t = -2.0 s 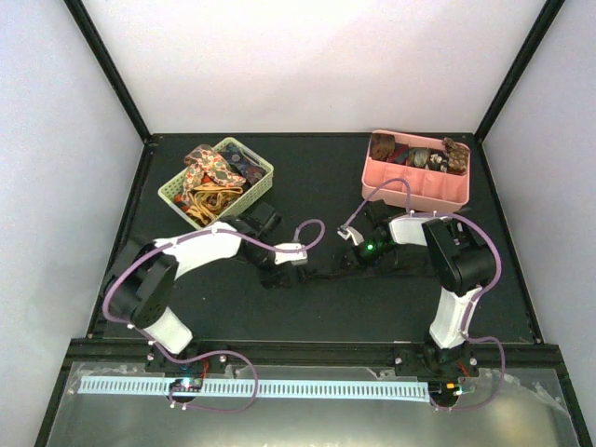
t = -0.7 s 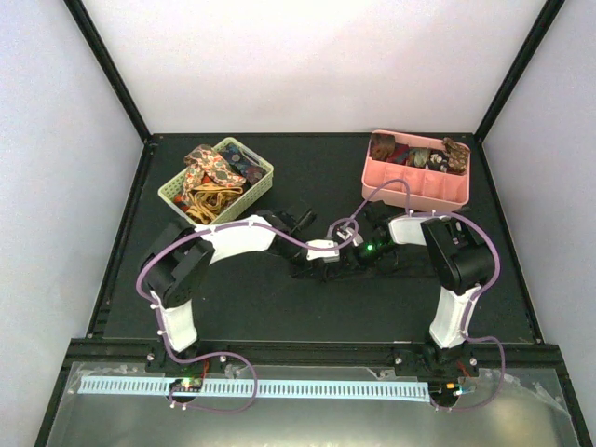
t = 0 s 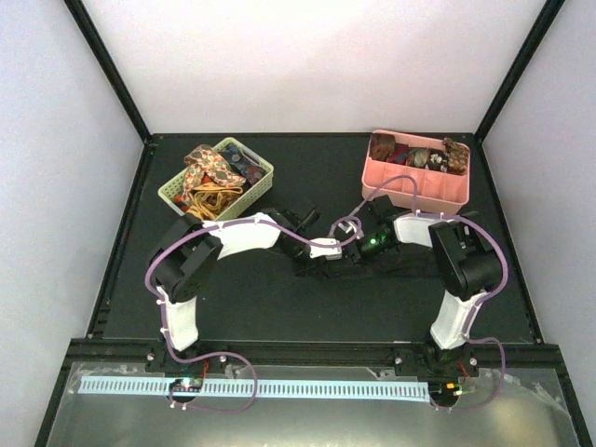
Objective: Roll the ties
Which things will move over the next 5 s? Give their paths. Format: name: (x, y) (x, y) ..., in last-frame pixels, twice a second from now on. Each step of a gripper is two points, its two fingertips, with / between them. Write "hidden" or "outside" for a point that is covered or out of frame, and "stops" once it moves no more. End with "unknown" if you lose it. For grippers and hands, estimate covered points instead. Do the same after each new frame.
robot's right gripper: (329, 263)/(333, 264) (327, 265)/(329, 266) (329, 267)/(330, 268) (331, 260)/(334, 261) (324, 265)/(328, 267) (321, 265)/(324, 268) (321, 267)/(324, 269) (323, 268)/(323, 268) (324, 269)/(326, 271) (324, 270)/(324, 270) (329, 275)/(329, 275)

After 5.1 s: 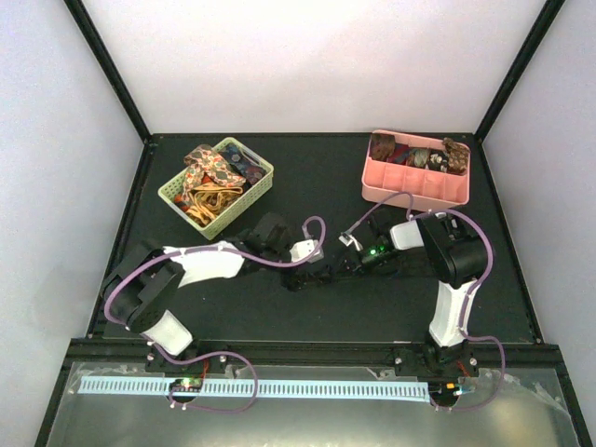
robot's left gripper: (317, 262)/(320, 284) (316, 270)/(320, 290) (325, 268)/(327, 281) (325, 270)/(326, 279) (325, 270)/(327, 279) (325, 270)/(327, 278) (325, 271)/(326, 279) (325, 271)/(326, 278) (316, 269)/(321, 291) (319, 273)/(324, 297) (323, 275)/(326, 288)

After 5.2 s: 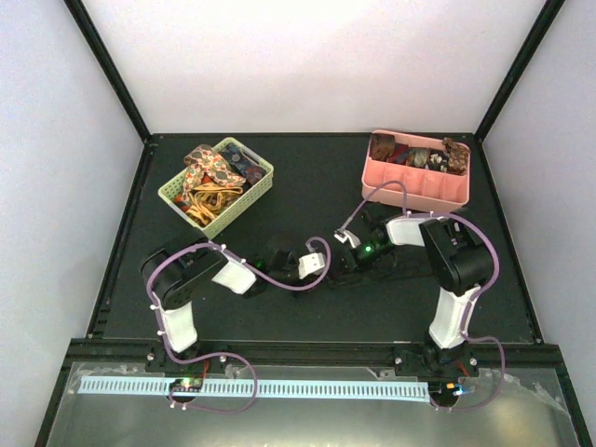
robot's right gripper: (331, 274)/(332, 274) (336, 261)/(341, 262) (332, 272)/(339, 273) (334, 272)/(337, 273) (337, 271)/(337, 271) (333, 268)/(339, 270) (335, 270)/(335, 270) (335, 270)/(336, 271) stops

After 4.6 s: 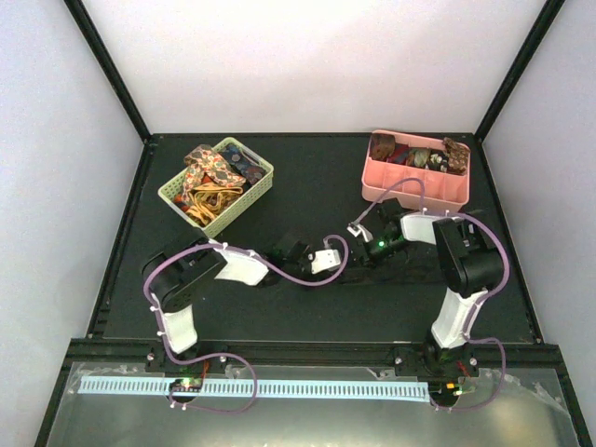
black tie: (388, 272) (390, 273) (390, 274) (390, 274) (390, 276) (390, 279) (390, 281) (390, 279) (384, 267) (376, 257) (376, 256)
robot's left gripper: (332, 269)/(334, 277) (332, 269)/(333, 277) (312, 263)/(320, 291) (326, 264)/(332, 287) (337, 269)/(340, 282) (335, 270)/(336, 280) (335, 267)/(336, 277) (334, 265)/(336, 275) (328, 258)/(331, 267) (324, 254)/(327, 263) (324, 254)/(327, 262)
robot's right gripper: (338, 266)/(344, 267) (338, 270)/(340, 270) (341, 271)/(341, 271) (342, 273)/(342, 273) (342, 274)/(342, 274) (340, 269)/(343, 269) (361, 259)/(366, 259) (389, 287)/(392, 284) (390, 276)/(393, 274) (376, 258)/(381, 255) (358, 254)/(364, 252)

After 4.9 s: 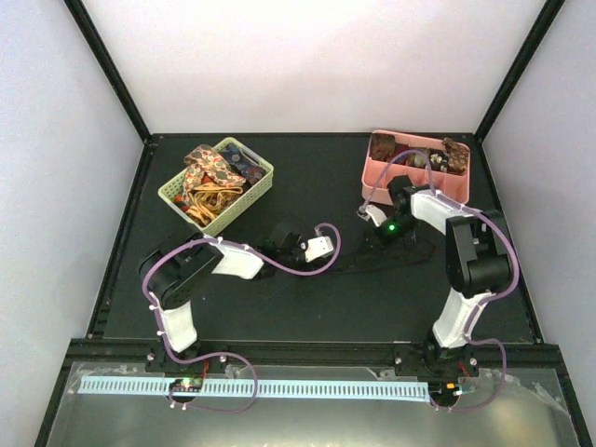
robot's left gripper: (324, 254)/(327, 262) (323, 254)/(325, 262) (324, 257)/(325, 267) (329, 259)/(330, 268) (331, 258)/(332, 267) (331, 258)/(332, 267) (328, 252)/(331, 273) (318, 226)/(329, 256) (302, 211)/(316, 234) (323, 254)/(330, 283) (335, 248)/(342, 271)
robot's right gripper: (360, 253)/(366, 250) (355, 257)/(361, 256) (353, 258)/(360, 256) (348, 248)/(357, 246) (335, 257)/(341, 258) (332, 257)/(337, 258) (334, 259)/(335, 259) (338, 259)/(339, 259) (344, 259)/(344, 259) stops

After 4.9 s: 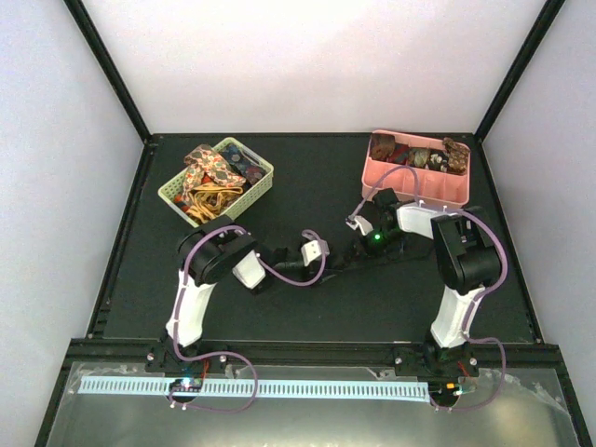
robot's left gripper: (334, 248)/(341, 272) (338, 255)/(340, 265) (334, 252)/(336, 262) (334, 252)/(336, 262) (334, 252)/(336, 262) (334, 252)/(336, 262) (334, 252)/(336, 262) (334, 252)/(336, 262) (323, 245)/(329, 267) (328, 248)/(336, 272) (339, 252)/(342, 263)
robot's right gripper: (346, 260)/(346, 260) (346, 260)/(347, 260) (359, 229)/(375, 223) (347, 239)/(359, 239) (341, 258)/(347, 259) (339, 255)/(345, 256) (340, 254)/(344, 254) (341, 254)/(341, 254) stops

